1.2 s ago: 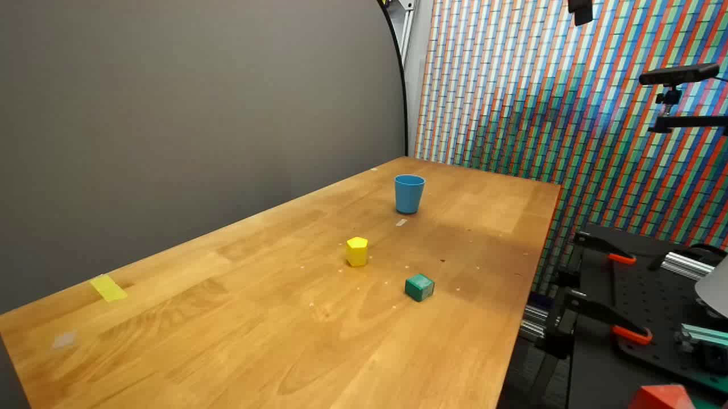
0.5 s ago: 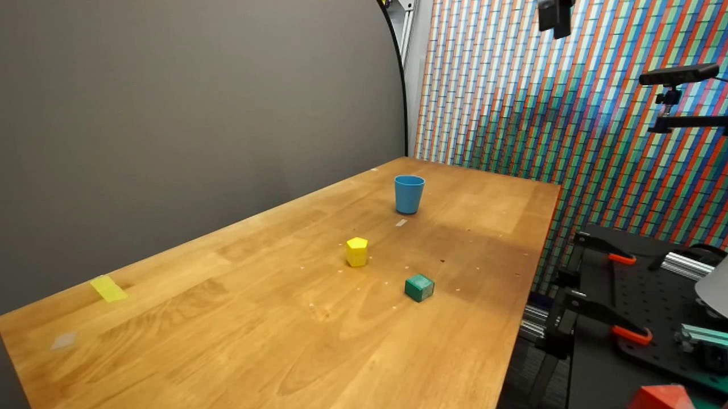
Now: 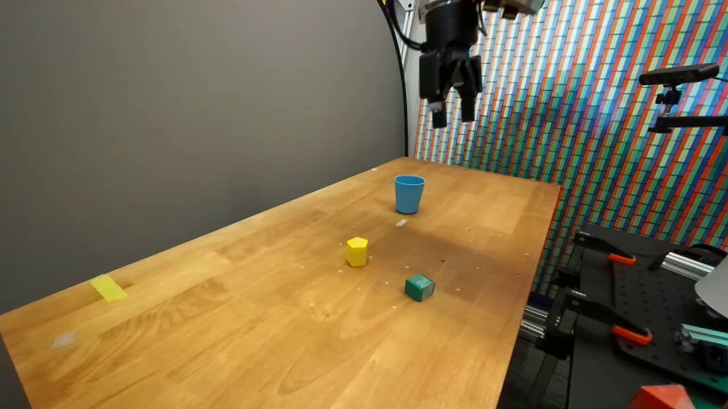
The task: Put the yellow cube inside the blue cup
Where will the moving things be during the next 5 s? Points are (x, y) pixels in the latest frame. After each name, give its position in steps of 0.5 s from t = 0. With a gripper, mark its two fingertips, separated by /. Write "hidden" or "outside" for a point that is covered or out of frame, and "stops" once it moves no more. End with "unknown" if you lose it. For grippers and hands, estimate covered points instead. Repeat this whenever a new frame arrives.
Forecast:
yellow block: (357, 252) (357, 252) (357, 252) (357, 252) (360, 250) (363, 232) (367, 192) (377, 158) (393, 155) (403, 162) (409, 169)
gripper: (465, 124)/(440, 130) (417, 181)/(388, 192) (389, 215)/(358, 229) (375, 235)/(344, 253) (370, 243)/(347, 259) (371, 240)/(357, 248) (370, 182)/(355, 188) (384, 154)/(369, 159) (400, 153)/(386, 158) (412, 159)/(398, 164) (421, 161)/(400, 169)

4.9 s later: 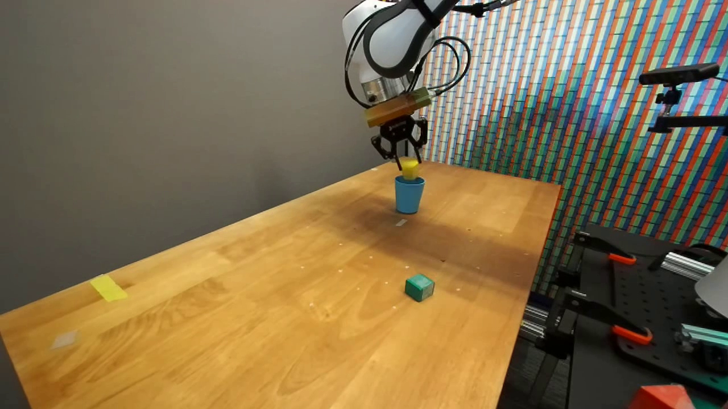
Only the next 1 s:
gripper: (419, 162)/(402, 169) (414, 152)/(381, 165) (404, 99)/(372, 107)

